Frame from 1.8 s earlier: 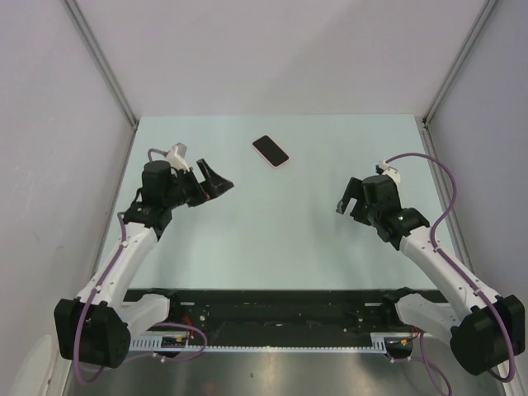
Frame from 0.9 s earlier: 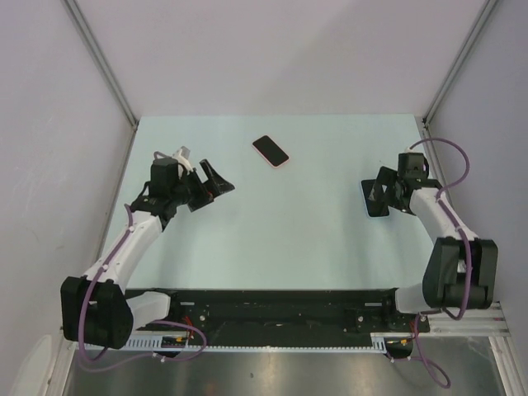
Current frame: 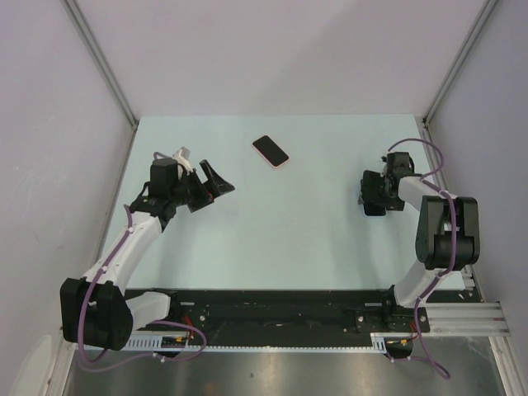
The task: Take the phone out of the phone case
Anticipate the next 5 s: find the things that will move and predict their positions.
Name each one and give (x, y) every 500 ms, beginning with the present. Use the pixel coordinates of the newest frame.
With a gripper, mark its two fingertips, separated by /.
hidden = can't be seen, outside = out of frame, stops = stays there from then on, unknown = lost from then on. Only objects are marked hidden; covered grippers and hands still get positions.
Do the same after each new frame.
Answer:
purple phone with black screen: (374, 197) (370, 197) (355, 201) (329, 213) (312, 225) (309, 227) (305, 229) (293, 189) (286, 165) stops
light blue phone case: (374, 197) (370, 197) (355, 201) (328, 213) (311, 225) (308, 227) (305, 229) (293, 189) (286, 165) stops
robot's left gripper: (214, 199)/(232, 187) (214, 199)/(232, 188) (221, 203)/(241, 192) (259, 214)/(278, 203) (281, 221)/(297, 210) (296, 222)/(308, 215) (308, 224)/(309, 223) (296, 185)/(297, 184) (289, 158)/(289, 157) stops
robot's right gripper: (360, 202)/(385, 207) (357, 203)/(380, 205) (355, 201)/(372, 206) (317, 220)/(333, 224) (301, 233)/(317, 237) (297, 235)/(313, 239) (296, 234)/(314, 238) (314, 197)/(332, 202) (311, 184)/(319, 187) (300, 185)/(301, 186) (300, 183)/(300, 183)

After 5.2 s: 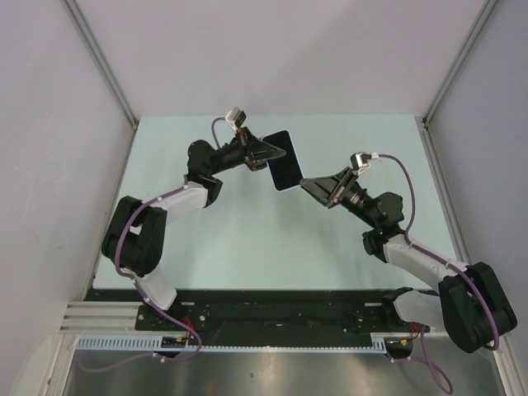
purple phone with black screen: (283, 161) (279, 155) (275, 149) (270, 140) (268, 135) (271, 137) (281, 152) (286, 165) (293, 173) (326, 183) (323, 214)
light blue phone case: (283, 161) (279, 155) (275, 149) (270, 140) (268, 135) (271, 137) (281, 152) (286, 165) (293, 173) (326, 183) (323, 214)
robot's left gripper: (286, 153)/(286, 152) (280, 148)/(279, 147) (277, 140)/(276, 139) (273, 130)/(272, 129) (269, 123)/(268, 122) (271, 126)/(270, 125) (288, 146)/(287, 145) (291, 156)/(290, 154) (302, 181)/(299, 173) (294, 195)/(300, 188) (280, 210)/(297, 202)
robot's right gripper: (300, 181)/(300, 181) (295, 176)/(295, 177) (295, 169)/(295, 169) (293, 159)/(292, 159) (289, 154)/(289, 154) (293, 156)/(293, 156) (291, 170)/(291, 171) (290, 178)/(290, 178) (299, 185)/(299, 185) (329, 193)/(330, 194) (326, 224)/(328, 224)

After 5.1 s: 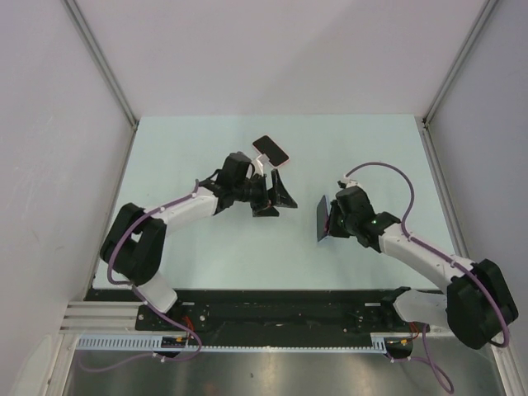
purple phone with black screen: (323, 218) (318, 216) (314, 214) (311, 213) (309, 211) (309, 211) (309, 211) (309, 211) (309, 211) (309, 211) (304, 212)
light blue phone case: (323, 218) (318, 216) (314, 214) (311, 213) stops
robot's left gripper: (279, 213)/(296, 205) (276, 222)/(293, 215) (290, 220)/(307, 214) (294, 215)/(311, 210) (299, 210)/(314, 207) (301, 208)/(312, 208) (306, 207)/(311, 207) (303, 207)/(310, 207) (304, 206)/(308, 206) (305, 205)/(310, 205) (291, 205)/(296, 205)
robot's right gripper: (326, 228)/(328, 228) (319, 229)/(321, 229) (313, 228)/(316, 228) (311, 226)/(315, 226) (310, 226)/(313, 226) (310, 226)/(313, 226) (309, 225)/(312, 226) stops

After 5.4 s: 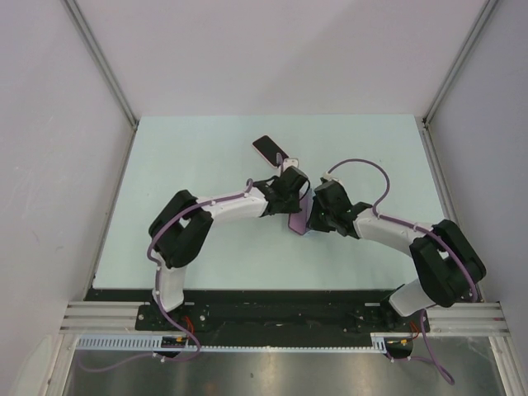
purple phone with black screen: (300, 213) (295, 217) (285, 216) (247, 193) (199, 190) (185, 194) stops
light blue phone case: (308, 211) (308, 206) (348, 187) (371, 192) (379, 201) (380, 203) (380, 203) hidden (380, 203) (380, 203) hidden
phone in pink case: (271, 151) (271, 151) (271, 151) (271, 151) (271, 151) (271, 151) (271, 151) (271, 151) (271, 151) (269, 152) (278, 173)
robot's left gripper: (290, 206)/(295, 206) (293, 211)/(296, 211) (285, 210)/(286, 210) (247, 186)/(248, 186) (192, 180)/(193, 180) (171, 182)/(189, 184) (198, 175)/(224, 170) (230, 180)/(251, 169) (222, 178)/(241, 164) (221, 180)/(239, 165) (226, 192)/(243, 176)
robot's right gripper: (308, 224)/(310, 225) (310, 218)/(313, 218) (346, 199)/(348, 200) (368, 201)/(370, 203) (377, 196)/(398, 211) (342, 179)/(366, 186) (298, 160)/(320, 159) (276, 148)/(297, 147) (268, 159)/(288, 154) (268, 167)/(286, 159) (277, 186)/(294, 182)

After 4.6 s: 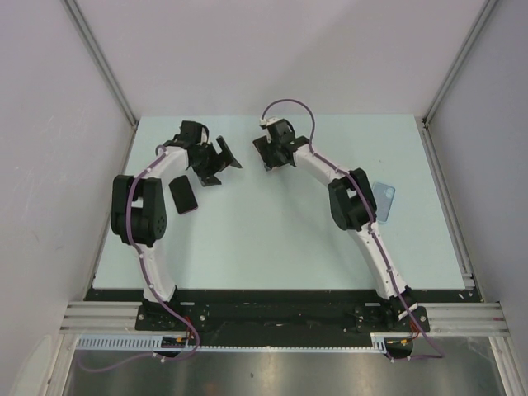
phone in pink case: (269, 153) (281, 180) (273, 205) (275, 206) (277, 207) (280, 207) (282, 208) (284, 209) (286, 209) (289, 210) (291, 211)
robot's left gripper: (221, 182)/(239, 167) (231, 196)/(248, 180) (258, 207)/(273, 193) (270, 205)/(272, 203) (277, 196)/(278, 195) (282, 184)/(282, 183) (280, 172)/(280, 171) (278, 170)/(278, 169) (274, 158)/(274, 157) (271, 134)/(270, 133) (262, 122)/(261, 121)
robot's right gripper: (269, 167)/(285, 160) (278, 193)/(295, 190) (269, 221)/(286, 220) (268, 224)/(286, 224) (298, 188)/(320, 192) (302, 202)/(309, 207) (300, 199)/(301, 202) (292, 197)/(292, 197) (290, 186)/(290, 186) (290, 162)/(290, 163) (287, 150)/(287, 150)

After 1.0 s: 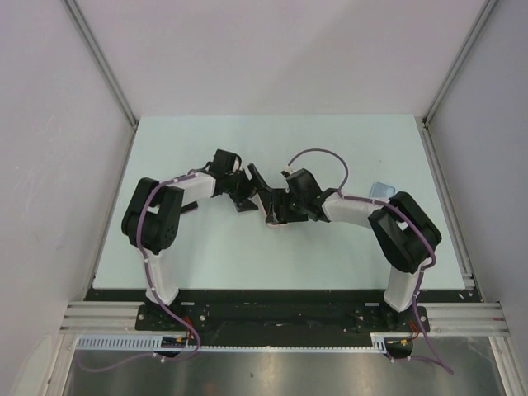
phone in pink case: (273, 205) (275, 206) (278, 207) (280, 207) (282, 208) (284, 209) (286, 209) (289, 210) (291, 211) (293, 211) (295, 212)
robot's left gripper: (259, 207)/(273, 193) (271, 205)/(272, 203) (278, 195)/(279, 194) (282, 184)/(282, 183) (280, 172)/(280, 171) (278, 170)/(278, 169) (274, 158)/(274, 157) (270, 134)/(270, 133) (262, 121)/(261, 120) (258, 114)/(257, 113) (254, 108)/(253, 107)
robot's right gripper: (268, 221)/(286, 220) (269, 224)/(286, 224) (300, 187)/(322, 192) (302, 201)/(309, 206) (300, 199)/(301, 202) (292, 197)/(292, 197) (290, 186)/(290, 186) (290, 162)/(290, 162) (287, 150)/(287, 150) (284, 142)/(284, 142) (282, 137)/(282, 137)

